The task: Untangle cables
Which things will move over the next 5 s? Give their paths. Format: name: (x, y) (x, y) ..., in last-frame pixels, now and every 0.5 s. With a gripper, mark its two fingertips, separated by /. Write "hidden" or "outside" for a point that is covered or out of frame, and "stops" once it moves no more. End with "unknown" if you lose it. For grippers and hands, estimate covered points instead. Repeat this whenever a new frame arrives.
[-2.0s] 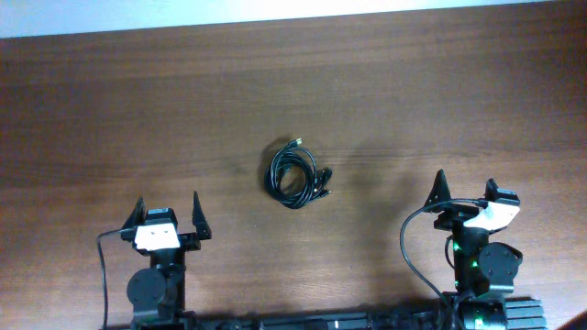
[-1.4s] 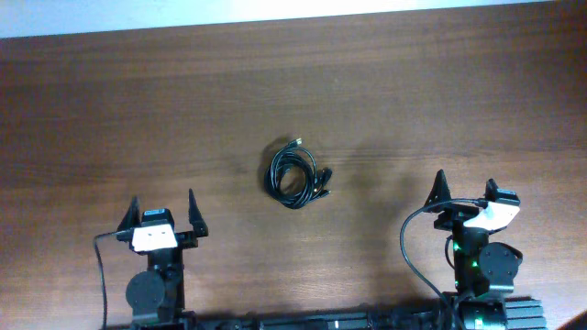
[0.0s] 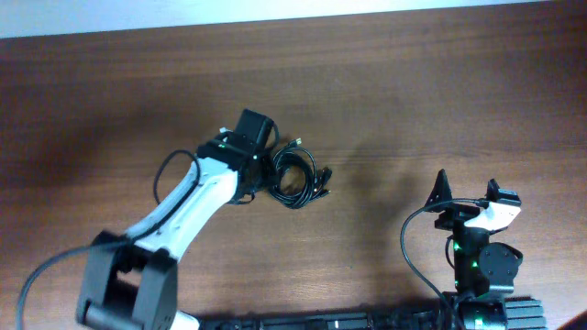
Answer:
black cable: (296, 176) (295, 177) (279, 167) (292, 172) (285, 155) (277, 139) (279, 129) (281, 126) (292, 138) (284, 154) (273, 151)
black cable: (295, 174) (295, 175) (280, 167) (293, 172) (286, 155) (278, 140) (279, 132) (283, 136) (293, 151) (290, 165) (279, 161)
black cable: (294, 178) (294, 178) (278, 168) (290, 172) (283, 154) (275, 137) (276, 127) (277, 124) (286, 138) (280, 153) (266, 154)
robot's left gripper: (248, 183)/(271, 174) (271, 194)/(278, 190) (250, 152)/(250, 153) (269, 147)/(269, 148) (265, 138)/(265, 138) (224, 126)/(225, 126) (264, 130)/(264, 130) (236, 118)/(237, 118) (266, 137)/(266, 137) (261, 135)/(268, 134) (230, 151)/(253, 139)
robot's right gripper: (442, 172)/(488, 180) (442, 172)/(488, 180) (403, 184)/(423, 182) (377, 133)/(403, 122) (304, 153)/(304, 153) (300, 156)/(316, 142) (301, 155)/(324, 155) (302, 163)/(323, 153) (316, 132)/(356, 128) (335, 148)/(368, 153) (326, 131)/(356, 130)

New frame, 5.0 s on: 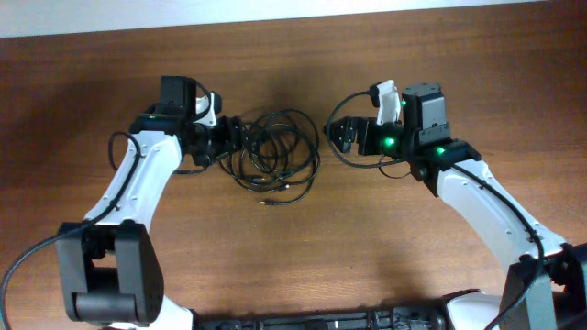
black cable: (273, 151) (271, 151) (271, 151) (272, 154) (303, 157) (345, 168) (353, 167) (338, 167) (330, 167) (332, 160) (365, 158)
black cable: (279, 161) (275, 159) (275, 159) (275, 163) (275, 169) (279, 172) (280, 172) (280, 172) (280, 172) (280, 172) (291, 166)
black cable: (266, 154) (264, 154) (264, 154) (264, 157) (257, 163) (253, 166) (252, 167) (252, 167) (252, 167) (252, 167) (260, 161)
robot's left gripper: (230, 151)/(253, 139) (196, 159)/(220, 128) (211, 160)/(238, 130) (237, 161)/(260, 145) (250, 175)/(260, 168) (213, 168)/(225, 157) (219, 164)/(230, 153) stops
robot's right gripper: (326, 131)/(356, 130) (250, 171)/(271, 152) (256, 165)/(260, 161) (259, 156)/(259, 156) (380, 74)/(380, 74) (419, 103)/(420, 103) (386, 142)/(423, 154) (316, 167)/(351, 161) (312, 195)/(332, 173) (312, 207)/(322, 182) (361, 146)/(361, 146)

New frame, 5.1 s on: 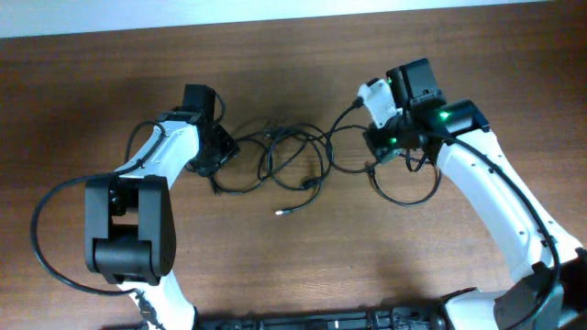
black cable: (371, 158) (449, 167) (445, 165) (430, 159) (424, 149) (449, 139) (495, 128) (530, 92) (532, 84) stops
black cable: (293, 165) (273, 160) (267, 161) stops
black cable: (261, 160) (240, 159) (234, 161) (232, 164) (231, 164) (230, 165) (227, 167) (227, 167) (227, 167) (227, 167) (233, 165)
robot's left gripper: (218, 168)/(233, 154) (186, 169)/(186, 169) (173, 182)/(190, 160) (172, 184)/(191, 158) (172, 185)/(191, 159) (171, 186)/(193, 158) (170, 189)/(194, 157) (171, 190)/(195, 158) (171, 190)/(195, 158) (157, 152)/(190, 125) (125, 141)/(169, 117)
robot's right gripper: (375, 136)/(375, 136) (422, 129)/(422, 129) (404, 158)/(426, 161) (399, 146)/(407, 150) (376, 112)/(390, 114) (386, 146)/(386, 146) (504, 65)/(504, 65) (533, 23)/(548, 21) (517, 41)/(560, 57) (310, 121)/(343, 119) (271, 170)/(272, 170)

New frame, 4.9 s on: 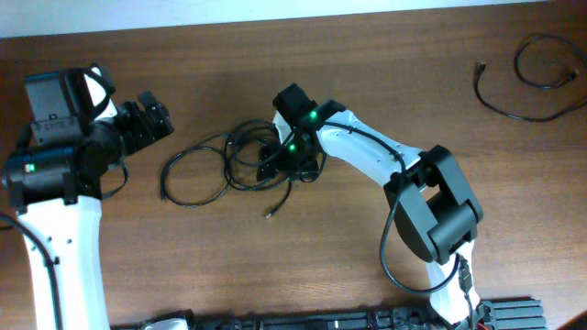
black cable: (261, 163) (279, 151) (315, 162) (363, 188) (330, 144) (314, 138) (320, 133) (330, 123) (333, 114) (336, 106) (341, 102)
black cable: (227, 167) (256, 159) (301, 166) (356, 183) (319, 131) (301, 124) (305, 117) (316, 104) (322, 94) (325, 87) (295, 87)
robot's left gripper: (124, 135)/(169, 110) (207, 127)/(250, 117) (214, 154)/(257, 146) (203, 156)/(246, 142) (204, 156)/(247, 143) (233, 157)/(268, 134) (284, 172)/(312, 152) (250, 169)/(259, 161) (306, 152)/(327, 138) (320, 136)/(340, 118) (295, 128)/(295, 128)
robot's right gripper: (259, 177)/(286, 177) (297, 136)/(297, 136) (381, 85)/(381, 85) (355, 139)/(395, 143) (365, 173)/(365, 173) (306, 83)/(306, 82) (306, 81)/(306, 81) (334, 75)/(334, 75) (334, 51)/(334, 51) (334, 45)/(334, 45) (376, 59)/(376, 60)

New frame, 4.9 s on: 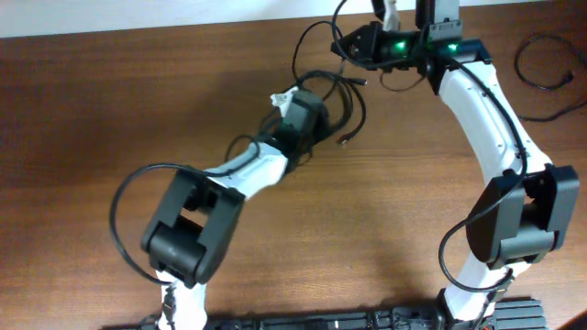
black cable: (332, 99) (376, 115) (307, 167) (285, 174) (307, 154) (307, 152) (333, 140) (366, 131) (369, 139) (390, 156) (561, 179)
black cable: (321, 81) (193, 112) (229, 139) stops
robot's left gripper: (322, 121)/(322, 121) (123, 115)/(123, 115) (171, 150)/(171, 150) (170, 149)/(170, 149) (170, 149)/(170, 149) (170, 149)/(170, 149) (170, 150)/(170, 150) (171, 163)/(171, 163) stops
robot's right gripper: (336, 48)/(336, 48) (474, 88)/(474, 88) (326, 128)/(326, 128) (264, 178)/(291, 145) (317, 132)/(353, 113) (257, 211)/(269, 178) (242, 132)/(242, 132) (344, 128)/(344, 128) (347, 126)/(385, 111) (363, 155)/(363, 155) (575, 146)/(575, 146)

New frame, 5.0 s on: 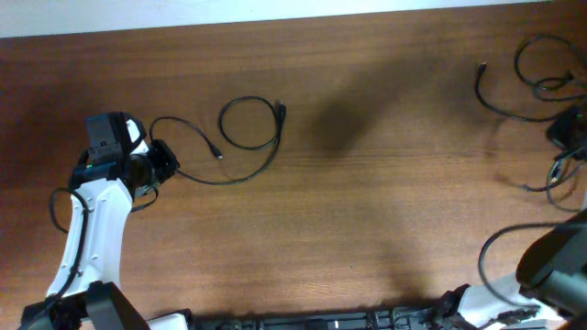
black cable: (561, 179) (571, 186) (578, 191) (578, 191) (578, 191) (578, 191) (578, 191) hidden (578, 191) stops
black cable: (229, 140) (278, 132) (297, 132) (280, 138) (305, 154) (402, 65) stops
robot's left gripper: (171, 163)/(171, 163) (177, 161)/(177, 161) (280, 143)/(282, 145) (199, 115)/(237, 109) (199, 129)/(237, 122) stops
robot's right gripper: (575, 146)/(575, 146) (520, 118)/(548, 145) (379, 107)/(413, 113) (293, 123)/(323, 103) (337, 138)/(337, 138) (427, 56)/(456, 58) (474, 95)/(535, 100) (456, 136)/(513, 140) (425, 171)/(474, 168) (423, 177)/(471, 175) (423, 177)/(471, 175)

